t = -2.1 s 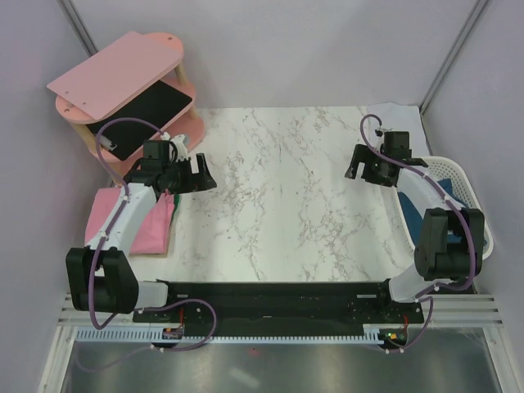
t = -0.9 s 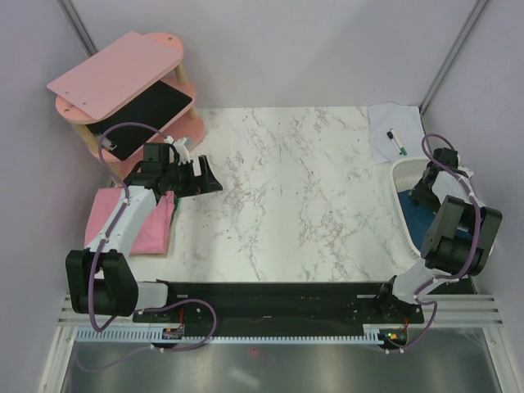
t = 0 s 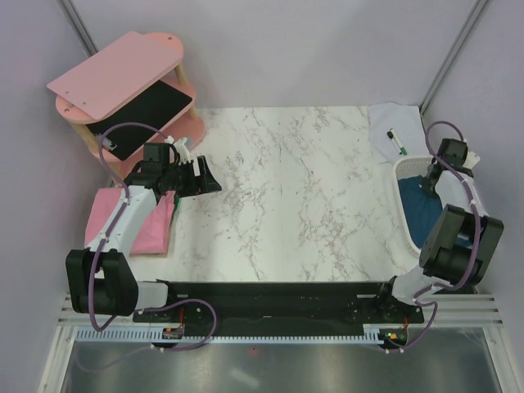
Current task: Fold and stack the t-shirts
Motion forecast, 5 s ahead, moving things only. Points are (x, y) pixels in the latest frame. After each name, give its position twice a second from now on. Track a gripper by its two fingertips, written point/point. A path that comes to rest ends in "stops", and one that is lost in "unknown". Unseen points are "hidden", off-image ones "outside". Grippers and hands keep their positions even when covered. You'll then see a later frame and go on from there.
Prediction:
dark blue t-shirt: (435, 214) (394, 162) (315, 175) (255, 214) (255, 215) (255, 215) (255, 215) (254, 213) (246, 204) (244, 206) (252, 202)
white perforated laundry basket: (442, 207) (436, 205) (426, 203) (423, 202) (425, 202) (430, 201) (435, 201) stops
robot's left gripper: (202, 191)/(220, 188) (201, 191)/(220, 188) (198, 191)/(219, 188) (195, 191)/(218, 187) (195, 192)/(218, 188) (205, 195)/(226, 191) (221, 211)/(242, 209) (242, 195)/(242, 195) (234, 161)/(234, 161) (219, 173)/(219, 173) (212, 177)/(212, 177)
robot's right gripper: (430, 193)/(430, 193) (398, 131)/(398, 131) (274, 163)/(274, 163) (270, 207)/(293, 196) (346, 191)/(346, 191) (383, 199)/(383, 199) (373, 189)/(373, 189) (362, 190)/(362, 190) (319, 188)/(335, 191) (288, 200)/(301, 203) (285, 203)/(285, 203)

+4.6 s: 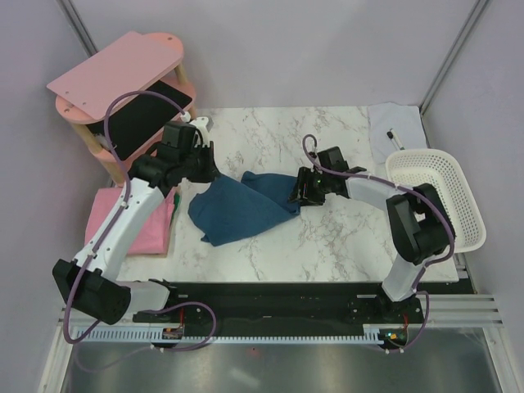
dark blue t-shirt: (244, 206) (255, 201) (265, 196) (270, 207) (266, 228) (266, 228) (271, 225) (280, 219) (281, 215) (282, 211) (278, 214)
robot's left gripper: (219, 174)/(219, 174) (208, 169)/(208, 169) (201, 132)/(201, 132) (196, 235)/(196, 235) (176, 249)/(205, 245) (199, 214)/(226, 212) (210, 200)/(236, 201) (224, 197)/(238, 197) (237, 182)/(237, 182) (227, 205)/(227, 205) (195, 238)/(224, 237)
robot's right gripper: (288, 201)/(299, 204) (287, 193)/(287, 193) (341, 128)/(341, 128) (352, 218)/(352, 218) (337, 210)/(362, 216) (300, 194)/(323, 193) (321, 182)/(321, 182) (354, 173)/(354, 173) (350, 177)/(350, 177) (356, 177)/(356, 177) (348, 177)/(362, 182)

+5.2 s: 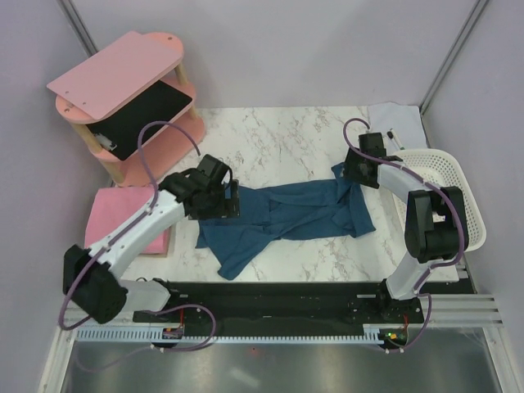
robot's left gripper: (207, 217)/(236, 215) (212, 201)/(232, 195) (228, 200)/(228, 200) (225, 169)/(225, 169) (224, 171)/(224, 171) (224, 172)/(224, 172) (222, 171)/(222, 171) (216, 175)/(216, 175) (211, 186)/(211, 186) stops
robot's right gripper: (345, 177)/(365, 183) (343, 171)/(367, 179) (345, 165)/(369, 173) (332, 178)/(354, 188) (327, 182)/(346, 192) (324, 194)/(344, 201) (337, 176)/(356, 181) (349, 174)/(349, 174) (347, 178)/(372, 184) (325, 151)/(350, 150) (332, 171)/(354, 166)

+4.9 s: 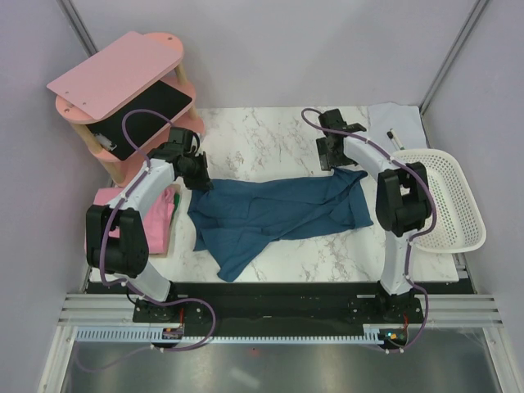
dark blue t-shirt: (274, 212) (274, 212) (271, 205) (260, 186) (274, 186) (272, 214) (267, 219) (266, 208) stops
robot's left gripper: (212, 187)/(212, 187) (212, 188)/(212, 188) (210, 186)/(210, 186) (192, 145)/(192, 145) (145, 155)/(145, 155) (117, 161)/(117, 161) (203, 135)/(203, 135) (211, 136)/(227, 133) (205, 137)/(230, 134) (218, 163)/(243, 168) (215, 161)/(239, 164)
robot's right gripper: (332, 169)/(354, 164) (335, 173)/(345, 171) (345, 159)/(345, 159) (369, 125)/(369, 125) (428, 132)/(428, 132) (445, 153)/(445, 153) (363, 162)/(363, 162) (350, 154)/(350, 154) (345, 151)/(345, 151) (343, 151)/(343, 151) (340, 151)/(340, 151)

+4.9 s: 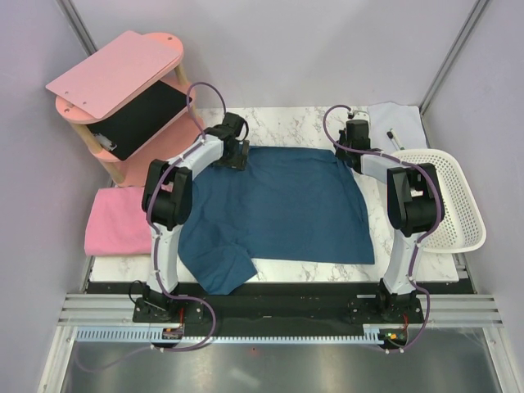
robot's left gripper: (214, 166)/(238, 170) (218, 160)/(241, 163) (220, 160)/(242, 163) (211, 175)/(235, 170) (219, 187)/(235, 174) (220, 175)/(231, 160) (220, 170)/(230, 155) (216, 163)/(227, 148) (215, 167)/(226, 152) (214, 170)/(225, 156) (219, 164)/(226, 155)

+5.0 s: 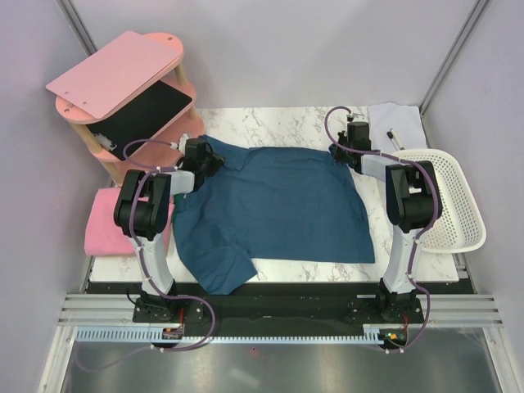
dark blue t-shirt: (266, 208) (266, 208) (267, 207) (267, 207) (267, 207) (267, 207) (267, 208) (268, 209) (266, 215) (266, 217) (266, 219)
robot's left gripper: (221, 162)/(224, 158) (222, 155)/(222, 155) (219, 140)/(219, 140) (218, 143)/(218, 143) (218, 142)/(218, 142) (217, 142)/(217, 142) (214, 133)/(214, 133) (209, 146)/(209, 146) (204, 169)/(204, 169) (201, 185)/(201, 185) (198, 197)/(198, 197)
robot's right gripper: (336, 153)/(336, 153) (335, 151)/(340, 152) (342, 145)/(359, 150) (344, 142)/(358, 146) (350, 138)/(361, 142) (356, 144)/(356, 144) (355, 141)/(355, 141) (361, 136)/(361, 136) (363, 155)/(363, 155) (361, 179)/(361, 179) (360, 183)/(362, 183)

